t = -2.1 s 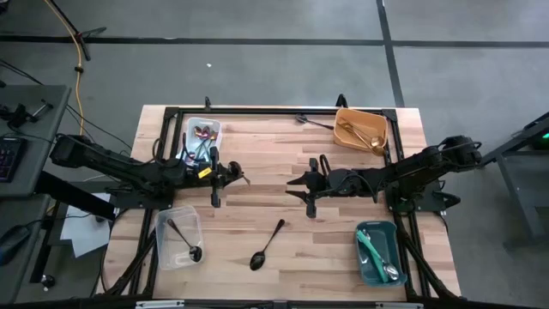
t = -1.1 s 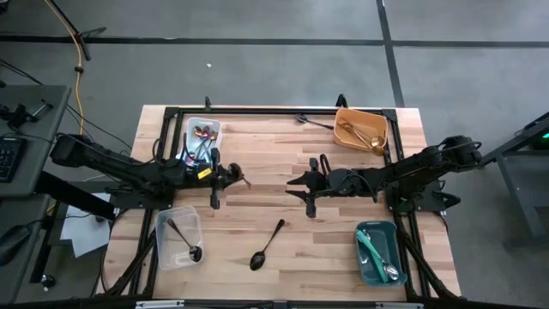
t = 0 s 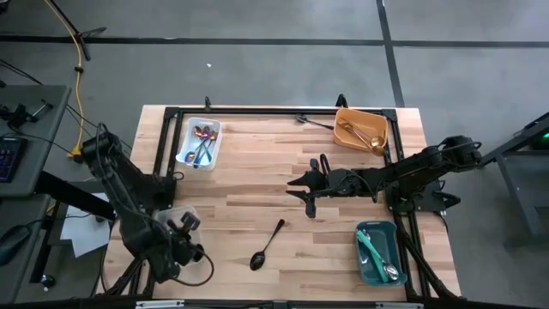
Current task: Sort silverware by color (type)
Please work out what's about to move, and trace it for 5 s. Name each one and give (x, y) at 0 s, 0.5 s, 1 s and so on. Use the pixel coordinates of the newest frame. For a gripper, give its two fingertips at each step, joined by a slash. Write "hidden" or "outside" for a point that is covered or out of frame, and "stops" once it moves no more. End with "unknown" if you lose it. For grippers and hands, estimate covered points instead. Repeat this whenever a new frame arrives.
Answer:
robot's left gripper: (190, 241)/(190, 242) (182, 243)/(182, 243) (182, 241)/(181, 243) (188, 240)/(185, 246) (229, 207)/(229, 218) (271, 200)/(270, 212) (271, 189)/(270, 201) stops
robot's right gripper: (286, 191)/(287, 184) (286, 191)/(287, 184) (286, 191)/(287, 184) (286, 191)/(287, 184) (286, 191)/(287, 184) (286, 191)/(287, 184) (286, 193)/(287, 186) (285, 192)/(286, 185) (285, 201)/(285, 194) (275, 239)/(273, 231) (273, 243)/(270, 237)

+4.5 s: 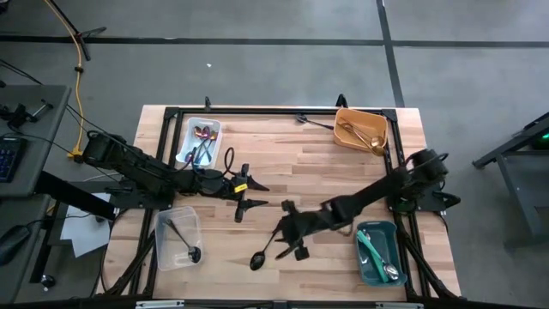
black spoon: (267, 245) (267, 245) (267, 245) (268, 245) (270, 238) (272, 228) (274, 218) (275, 208) (270, 207) (265, 207) (256, 208)
robot's left gripper: (269, 191)/(268, 202) (269, 192)/(268, 203) (268, 192)/(267, 203) (267, 193)/(266, 204) (265, 192)/(264, 203) (249, 192)/(247, 203) (251, 187)/(250, 199) (264, 195)/(262, 207) (272, 203)/(268, 215) (270, 209)/(270, 210) (270, 203)/(270, 203)
robot's right gripper: (275, 239)/(273, 231) (273, 243)/(270, 237) (275, 242)/(272, 236) (277, 240)/(274, 234) (281, 237)/(280, 236) (296, 230)/(296, 230) (291, 219)/(291, 219) (280, 211)/(279, 210) (271, 213)/(271, 213) (271, 213)/(271, 213) (274, 213)/(272, 205)

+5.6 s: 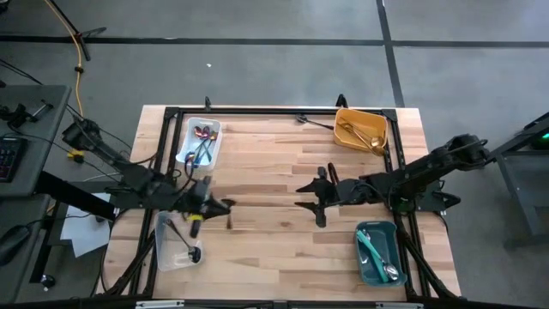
black spoon: (228, 213) (186, 228) hidden hidden hidden hidden hidden hidden (184, 242) stops
robot's left gripper: (232, 211)/(232, 211) (186, 232)/(186, 232) (167, 240)/(167, 240) (173, 237)/(173, 237) (177, 243)/(177, 243) (179, 241)/(179, 241) (177, 242)/(177, 243) (181, 244)/(180, 245) (242, 251)/(242, 251) (270, 206)/(270, 206) (260, 191)/(260, 191)
robot's right gripper: (294, 203)/(295, 192) (296, 203)/(297, 192) (296, 202)/(297, 191) (296, 202)/(297, 191) (296, 202)/(297, 191) (296, 202)/(298, 192) (296, 202)/(298, 192) (296, 202)/(298, 192) (297, 202)/(298, 192) (296, 202)/(297, 190) (293, 189)/(294, 178)

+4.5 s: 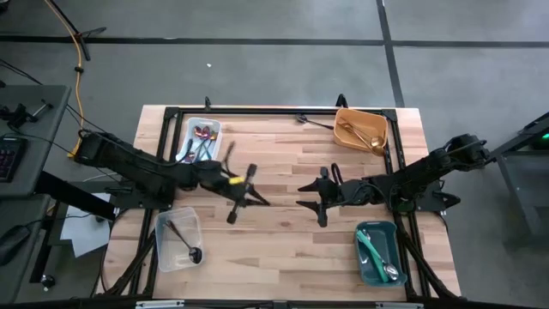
robot's left gripper: (270, 206)/(270, 206) (260, 191)/(260, 191) (260, 191)/(260, 191) (252, 188)/(252, 188) stops
robot's right gripper: (296, 202)/(297, 190) (293, 189)/(294, 178) (292, 188)/(294, 177) (293, 189)/(294, 178) (293, 189)/(294, 178) (293, 189)/(294, 178) (292, 181)/(295, 171) (300, 123)/(308, 117) (306, 112)/(314, 107) (306, 126)/(313, 121) (309, 126)/(317, 122)

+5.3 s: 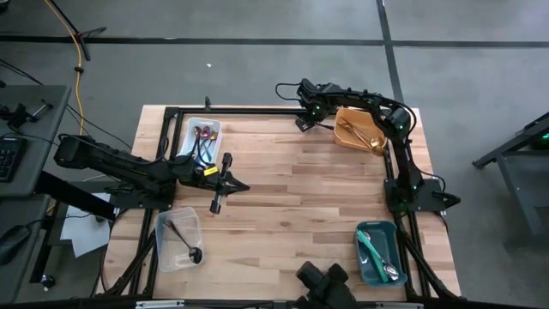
black spoon: (314, 123) (310, 130) (305, 145) (296, 167) (288, 185) (285, 181) stops
robot's right gripper: (308, 130)/(315, 126) (308, 137)/(310, 135) (308, 144)/(308, 144) (293, 170)/(293, 170) (296, 190)/(296, 190) (282, 178)/(282, 178) stops

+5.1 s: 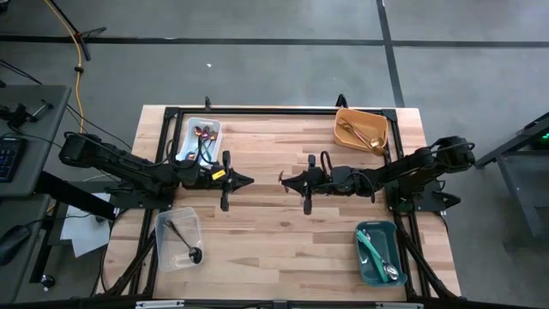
black spoon: (283, 181) (283, 181) (283, 181) (283, 181) (283, 173) (252, 154) stops
robot's left gripper: (254, 181)/(254, 181) (270, 184)/(269, 191) (292, 185)/(293, 195) (293, 188)/(293, 188) (281, 178)/(281, 178) (250, 161)/(250, 161) stops
robot's right gripper: (282, 182)/(282, 182) (282, 182)/(282, 182) (281, 184)/(281, 184) (282, 185)/(282, 185) (284, 178)/(285, 175) (289, 179)/(292, 171) stops

